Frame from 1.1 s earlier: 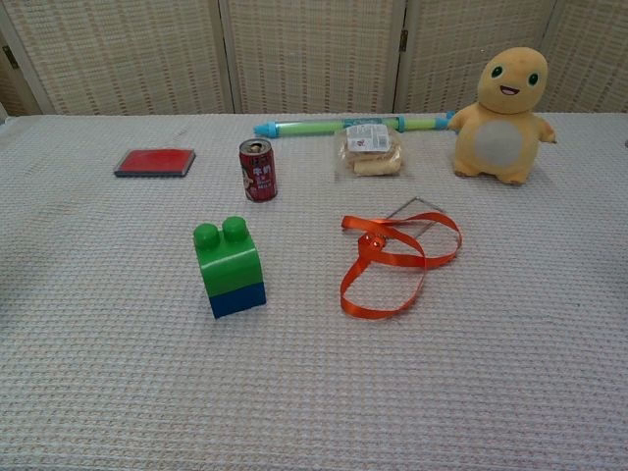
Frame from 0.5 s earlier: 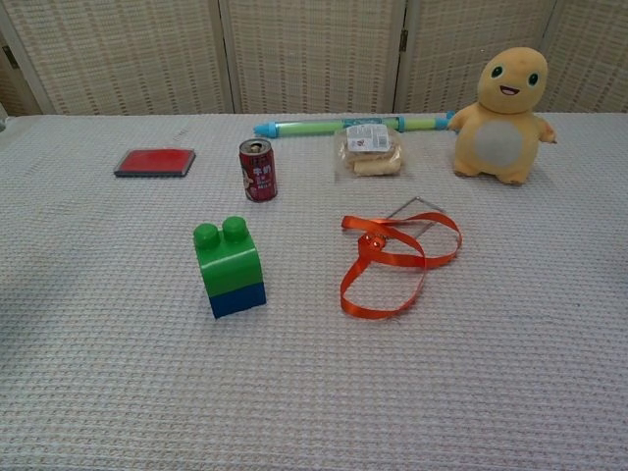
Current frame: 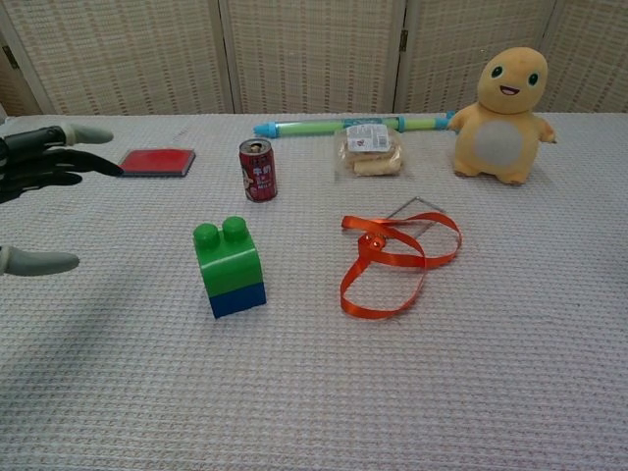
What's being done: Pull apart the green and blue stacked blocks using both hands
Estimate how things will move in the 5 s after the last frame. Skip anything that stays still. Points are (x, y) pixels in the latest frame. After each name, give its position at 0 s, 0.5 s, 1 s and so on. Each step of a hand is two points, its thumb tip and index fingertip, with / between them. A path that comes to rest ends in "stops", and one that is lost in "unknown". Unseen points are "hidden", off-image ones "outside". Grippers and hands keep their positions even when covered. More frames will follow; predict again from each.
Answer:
green toy block: (228, 257) (228, 257) (228, 257) (228, 257) (228, 257) (228, 257) (225, 259) (210, 237) (194, 203) (192, 176) (195, 160)
blue toy block: (234, 285) (234, 285) (234, 285) (234, 285) (234, 285) (234, 285) (232, 287) (222, 267) (213, 240) (216, 215) (223, 200)
left robot hand: (78, 261)/(113, 135) (195, 260)/(209, 146) (267, 265)/(257, 159) (265, 273)/(257, 163) (255, 282)/(251, 171) (245, 287)/(243, 181) (239, 284)/(237, 186) (224, 263)/(228, 200) (209, 229)/(213, 162) (207, 201)/(210, 132) (213, 184)/(213, 115)
right robot hand: outside outside outside outside outside outside outside outside outside (444, 230)/(423, 163) (333, 222)/(319, 173)

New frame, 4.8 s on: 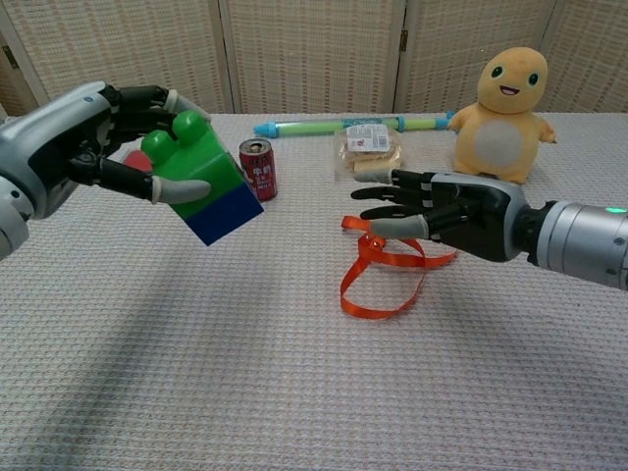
green toy block: (193, 164) (197, 155) (203, 152) (209, 157) (209, 160) (212, 163) (204, 141) (181, 145) (177, 220) (200, 258) (220, 278)
blue toy block: (220, 203) (227, 195) (234, 196) (238, 203) (237, 206) (241, 209) (247, 223) (292, 228) (382, 248) (421, 263) (427, 273)
left robot hand: (210, 187)/(211, 119) (217, 179)/(216, 109) (223, 177)/(224, 107) (227, 184)/(228, 112) (229, 189)/(223, 113) (229, 186)/(222, 115) (221, 168)/(214, 97) (195, 171)/(188, 101) (188, 243)/(186, 182) (208, 283)/(214, 222) (222, 298)/(236, 232)
right robot hand: (369, 227)/(353, 176) (280, 215)/(269, 169) (245, 213)/(243, 169) (231, 223)/(235, 178) (232, 219)/(234, 179) (237, 214)/(238, 179) (244, 238)/(247, 195) (293, 250)/(287, 199) (385, 272)/(372, 210) (426, 287)/(407, 226) (436, 295)/(410, 231)

